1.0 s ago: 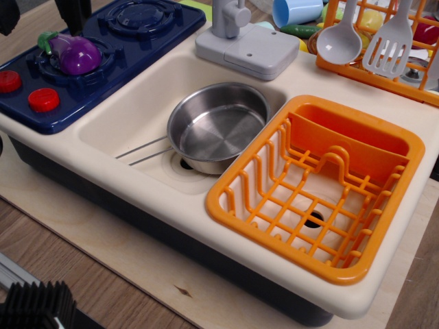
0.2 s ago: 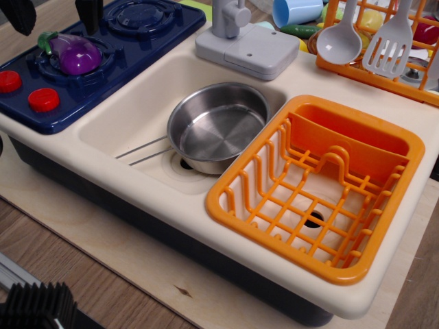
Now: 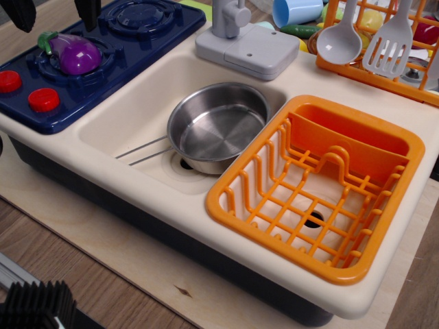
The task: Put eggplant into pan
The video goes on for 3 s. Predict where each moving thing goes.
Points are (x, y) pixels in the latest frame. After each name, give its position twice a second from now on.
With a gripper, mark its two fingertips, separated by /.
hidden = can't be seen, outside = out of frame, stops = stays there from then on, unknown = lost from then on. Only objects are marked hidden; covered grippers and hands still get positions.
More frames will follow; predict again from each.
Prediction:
purple toy eggplant: (72, 53) (72, 53) (67, 55) (75, 58) (83, 45) (138, 61) (193, 77)
black robot gripper: (27, 32)/(91, 31) (34, 43)/(93, 39) (40, 67)/(97, 60) (51, 77)/(104, 70) (58, 64)/(112, 58) (112, 81)/(167, 73) (167, 98)/(222, 88)

